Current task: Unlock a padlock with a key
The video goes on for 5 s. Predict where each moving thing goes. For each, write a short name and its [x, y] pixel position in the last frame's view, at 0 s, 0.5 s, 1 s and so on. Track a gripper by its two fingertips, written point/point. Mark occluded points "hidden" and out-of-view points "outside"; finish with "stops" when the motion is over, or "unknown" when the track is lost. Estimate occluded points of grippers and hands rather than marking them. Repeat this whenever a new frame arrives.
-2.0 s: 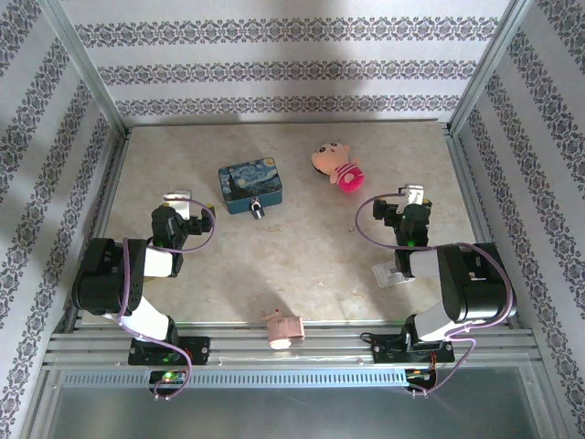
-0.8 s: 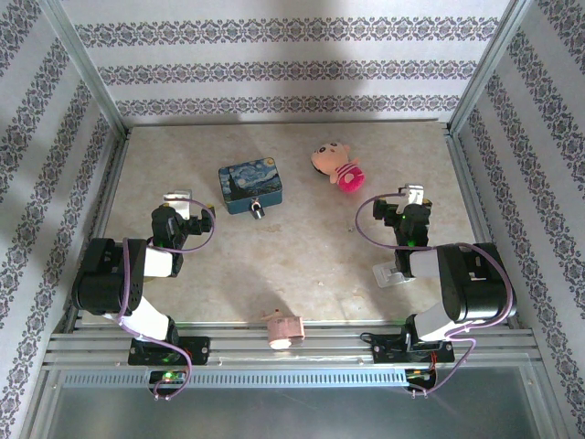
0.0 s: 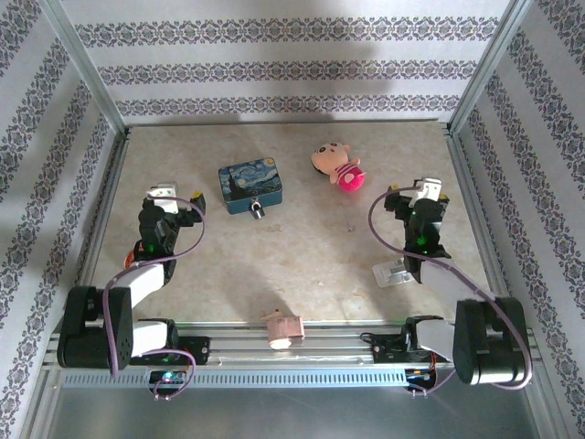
robot's left gripper: [164, 191]/[197, 191] [175, 197]/[205, 194] [179, 210]/[207, 202] [181, 212]/[208, 204] [181, 212]/[207, 203] [181, 213]/[208, 204] [181, 213]/[208, 204] [181, 213]/[208, 204] [185, 214]/[209, 203] [213, 215]/[237, 210] [267, 212]/[286, 227]
robot's right gripper: [398, 183]/[432, 190] [382, 202]/[406, 208] [358, 222]/[376, 224] [346, 218]/[360, 220] [345, 223]/[359, 225] [353, 225]/[363, 227] [352, 224]/[362, 227] [356, 224]/[357, 224] [355, 220]/[355, 220] [341, 207]/[341, 207] [323, 196]/[323, 196]

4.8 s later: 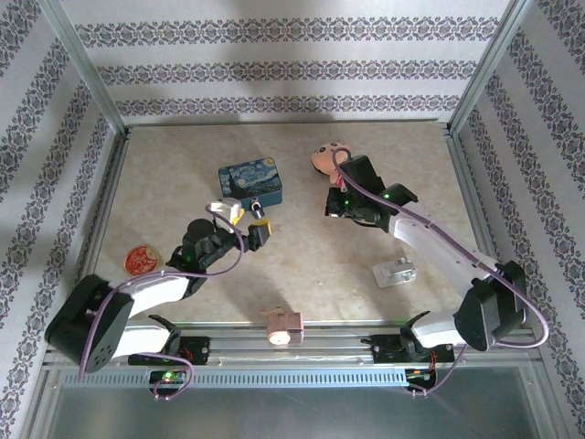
small silver key: hidden hidden hidden hidden hidden [311, 205] [285, 218] [283, 244] [283, 244] [282, 244] [285, 236]
robot's left gripper: [247, 210]/[270, 221] [292, 204]/[306, 223] [306, 197]/[316, 213] [310, 196]/[317, 206] [313, 198]/[315, 202] [312, 206]/[312, 206] [283, 224]/[283, 224] [278, 246]/[278, 247] [278, 248]/[278, 248] [278, 249]/[278, 249] [274, 235]/[277, 246]
robot's right gripper: [330, 200]/[330, 200] [315, 195]/[315, 195] [314, 194]/[314, 194] [313, 194]/[313, 194] [313, 195]/[313, 195] [311, 195]/[311, 195] [310, 201]/[320, 195] [283, 234]/[286, 227] [280, 240]/[282, 234] [280, 238]/[281, 237] [284, 235]/[284, 235]

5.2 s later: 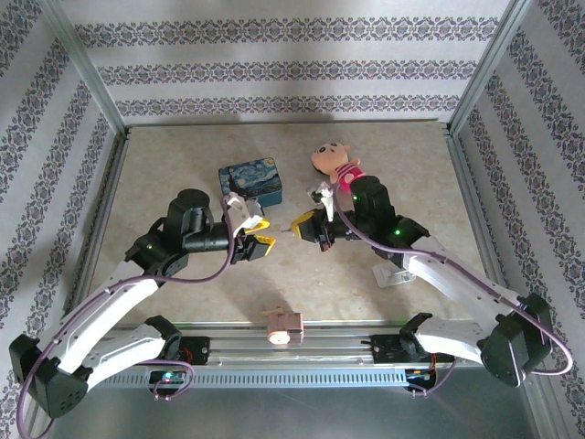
small silver key: [287, 230] [285, 213] [282, 196] [280, 195] [279, 196] [277, 196] [275, 203] [276, 223] stops
robot's left gripper: [268, 225]/[274, 241] [257, 190]/[267, 196] [270, 189]/[274, 194] [272, 189]/[274, 193] [273, 195]/[274, 197] [272, 195]/[272, 195] [267, 202]/[267, 202] [269, 225]/[269, 225] stops
robot's right gripper: [291, 225]/[291, 225] [291, 197]/[291, 197] [287, 190]/[287, 190] [283, 192]/[283, 192] [283, 192]/[283, 192] [281, 190]/[281, 190] [285, 200]/[291, 191] [283, 227]/[284, 214] [276, 230]/[275, 221] [274, 231]/[273, 226] [276, 227]/[275, 221]

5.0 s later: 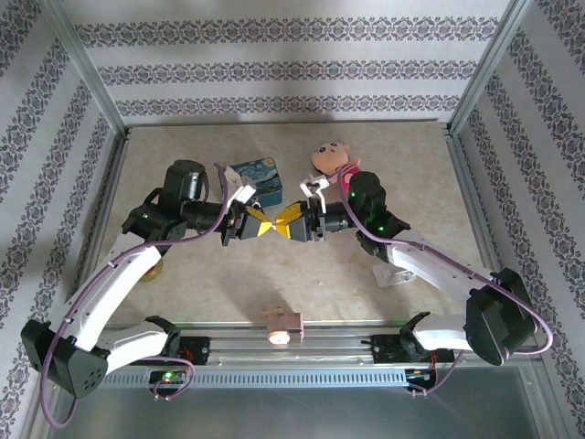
small silver key: [274, 227] [274, 227] [274, 226] [272, 224] [272, 221] [293, 208] [305, 210] [314, 216] stops
robot's left gripper: [270, 225]/[270, 225] [269, 225]/[269, 225] [269, 225]/[269, 225] [268, 222]/[268, 222] [260, 203]/[271, 217] [230, 191]/[258, 191] [236, 213]/[267, 209] [244, 212]/[274, 208] [249, 207]/[271, 204] [253, 209]/[268, 207] [252, 210]/[266, 207]
robot's right gripper: [276, 227]/[275, 221] [276, 226]/[275, 220] [275, 226]/[274, 220] [275, 225]/[275, 224] [275, 220]/[275, 220] [296, 206]/[296, 206] [309, 217]/[309, 217] [317, 220]/[317, 220] stops

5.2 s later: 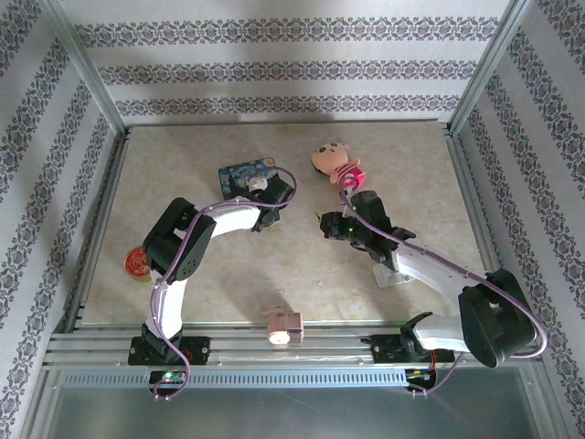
small silver key: [317, 216] [317, 218] [315, 221] [304, 230] [294, 233] [293, 230] [291, 230] [290, 230] [289, 230] [283, 231] [277, 232]
black and silver padlock: hidden hidden hidden hidden [284, 218] [285, 218] [286, 218] [285, 218] [284, 219] [277, 220] [270, 222]
blue Starry Night tin box: [250, 185] [251, 185] [252, 186] [259, 193] [264, 197] [265, 197] [267, 197] [267, 196] [268, 196] [261, 197] [254, 199]
robot's left gripper: [252, 209]/[267, 207] [255, 207]/[263, 205] [256, 212]/[264, 209] [272, 222]/[279, 218] [280, 222]/[287, 217] [282, 222]/[289, 217] [284, 222]/[290, 217] [285, 222]/[291, 216] [283, 223]/[288, 217] [272, 224]/[277, 217] [268, 225]/[273, 218]
robot's right gripper: [320, 218]/[320, 218] [320, 218]/[320, 218] [318, 225]/[318, 225] [300, 240]/[300, 240] [295, 238]/[295, 238] [295, 235]/[295, 235] [294, 233]/[294, 233] [295, 232]/[295, 232] [292, 232]/[292, 232] [281, 231]/[281, 231] [277, 233]/[277, 233]

